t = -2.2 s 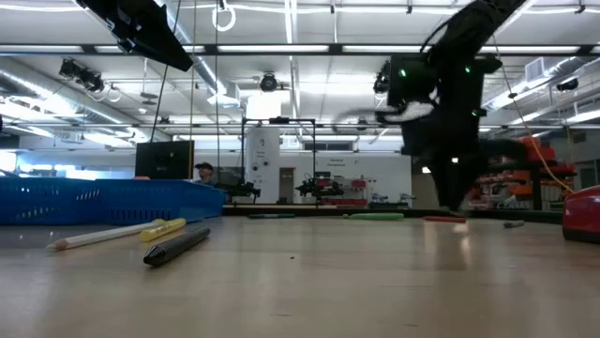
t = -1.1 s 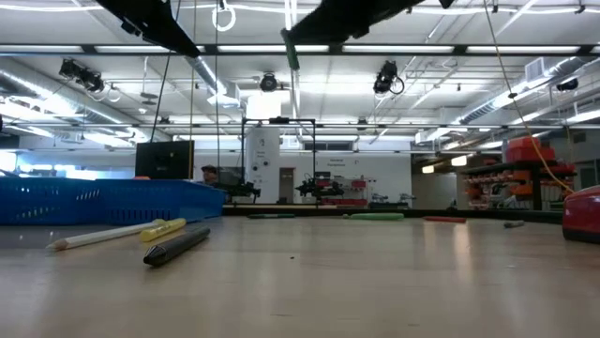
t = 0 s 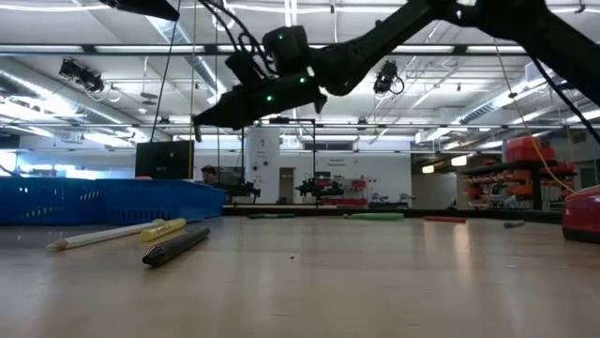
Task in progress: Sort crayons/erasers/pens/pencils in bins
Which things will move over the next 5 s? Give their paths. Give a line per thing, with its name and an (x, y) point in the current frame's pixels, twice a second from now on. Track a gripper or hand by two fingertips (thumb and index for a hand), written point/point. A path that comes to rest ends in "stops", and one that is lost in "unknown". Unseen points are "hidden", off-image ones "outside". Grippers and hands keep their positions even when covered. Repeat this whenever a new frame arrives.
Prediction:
dark green pen: (197, 130) (195, 149) (199, 152) (204, 154) hidden hidden hidden hidden hidden hidden hidden
robot's left gripper: (178, 18)/(179, 17) (176, 11)/(177, 10) (177, 9)/(178, 8) (177, 10)/(178, 8) (177, 10)/(178, 8) (176, 12)/(177, 10) (175, 14)/(176, 12) (178, 24)/(179, 23) (183, 34)/(185, 33) (193, 57)/(198, 58) (198, 51)/(203, 53)
robot's right gripper: (194, 119)/(197, 118) (193, 139)/(196, 139) (197, 137)/(201, 139) (202, 142)/(207, 144) (200, 143)/(207, 146) (196, 153)/(203, 156) (240, 135)/(244, 136) (332, 139)/(329, 143) (448, 125)/(440, 125) (491, 113)/(487, 115) (501, 168)/(495, 164)

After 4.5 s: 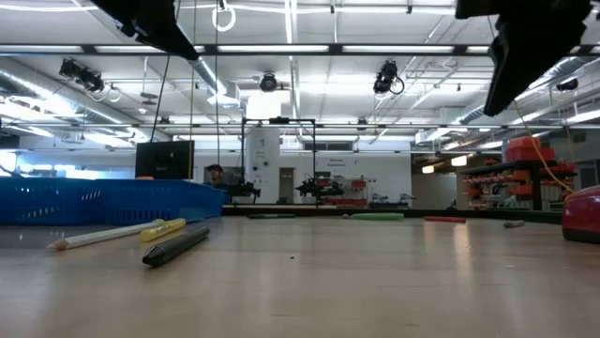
gray pen: (514, 223) (514, 223) (514, 223) (513, 224) (511, 224) (509, 224) (486, 221) (439, 180) (354, 61) (305, 1) hidden
robot's left gripper: (193, 57)/(198, 58) (198, 51)/(203, 53) (198, 45)/(201, 47) (197, 45)/(201, 47) (198, 45)/(201, 47) (198, 45)/(201, 47) (198, 45)/(201, 47) (198, 45)/(201, 47) (209, 28)/(214, 27) outside outside
robot's right gripper: (491, 113)/(487, 115) (501, 168)/(495, 164) (516, 207)/(499, 204) (513, 217)/(497, 214) (540, 227)/(522, 224) (531, 228)/(525, 227) (503, 230)/(495, 229) (450, 189)/(447, 189) (352, 67)/(351, 67) outside outside

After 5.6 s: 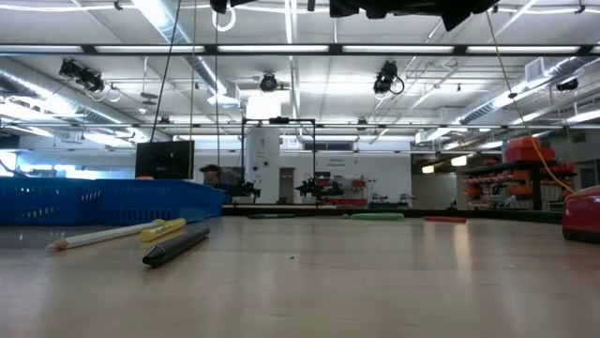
gray pen: (311, 1) (313, 4) (314, 2) (312, 1) (306, 11) (303, 11) (302, 11) (303, 10) (305, 11) (305, 27) (305, 27)
robot's left gripper: outside outside outside outside outside outside (311, 12)/(316, 11) (312, 5)/(317, 4) outside outside outside
robot's right gripper: outside outside outside outside (307, 11)/(305, 10) (302, 20)/(301, 20) (301, 19)/(301, 18) (302, 22)/(301, 21) (303, 31)/(302, 31) stops

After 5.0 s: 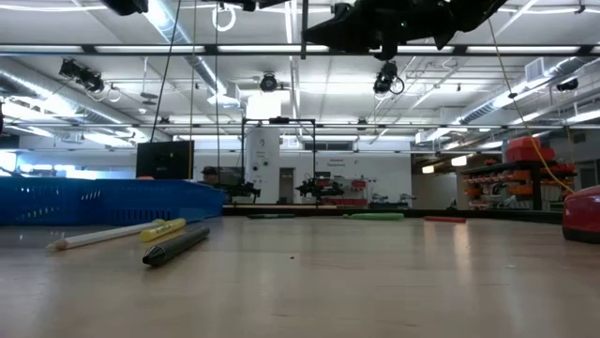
gray pen: (305, 27) (304, 18) (304, 18) (305, 19) (295, 24) (246, 60) (199, 105) (182, 139) (171, 152) (164, 151) (156, 154)
robot's left gripper: outside outside (314, 12)/(319, 11) (317, 8)/(319, 8) (309, 4)/(310, 5) (260, 53)/(261, 54) (201, 115)/(203, 116) (181, 144)/(183, 145) (191, 152)/(192, 153) (180, 148)/(181, 149) (168, 153)/(170, 154)

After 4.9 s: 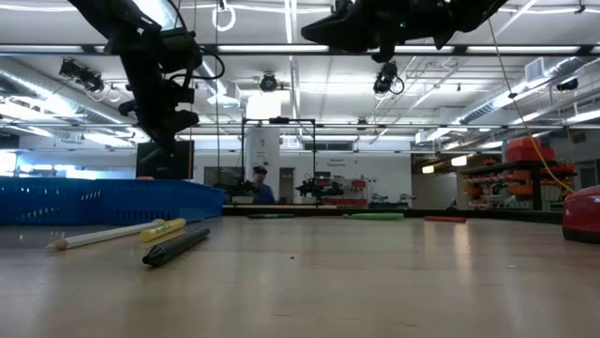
gray pen: (158, 150) (147, 172) hidden hidden hidden hidden hidden hidden hidden hidden hidden
robot's left gripper: (169, 151)/(171, 152) (153, 177)/(155, 178) (140, 183)/(144, 186) (138, 179)/(146, 185) (162, 132)/(172, 136) (197, 112)/(204, 111) (212, 109)/(216, 108) (218, 93)/(222, 91) (218, 93)/(222, 91) (217, 96)/(221, 94) (215, 99)/(219, 97)
robot's right gripper: (304, 34)/(301, 31) (307, 49)/(305, 47) (311, 62)/(309, 60) (310, 57)/(307, 55) (311, 53)/(307, 51) (308, 31)/(304, 29) (308, 31)/(304, 30) (311, 98)/(311, 97) (272, 156)/(272, 154) (273, 186)/(272, 185) (275, 169)/(273, 168)

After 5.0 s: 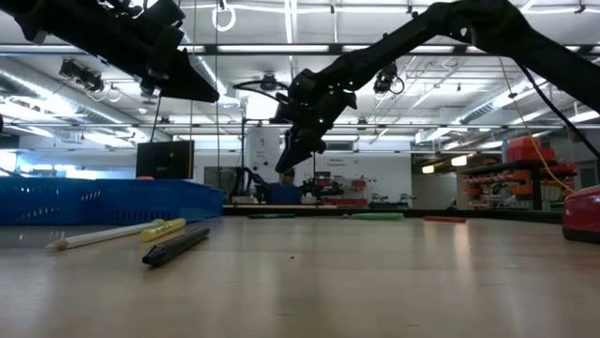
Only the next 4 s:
human hand: outside (373, 45)/(502, 23) (461, 181)/(583, 161) (439, 195)/(572, 181) (460, 223)/(575, 191) outside outside outside outside
robot's left gripper: (215, 99)/(219, 97) (216, 99)/(219, 97) (216, 99)/(219, 97) (216, 99)/(219, 97) (216, 99)/(219, 97) (216, 89)/(221, 87) (242, 133)/(246, 132) (256, 187)/(259, 187) (261, 202)/(265, 202)
robot's right gripper: (275, 169)/(273, 168) (278, 179)/(278, 178) (294, 203)/(293, 201) (286, 200)/(286, 198) (283, 205)/(282, 203) (299, 209)/(300, 208) (322, 157)/(321, 159) (355, 126)/(354, 129) (356, 132)/(354, 133)

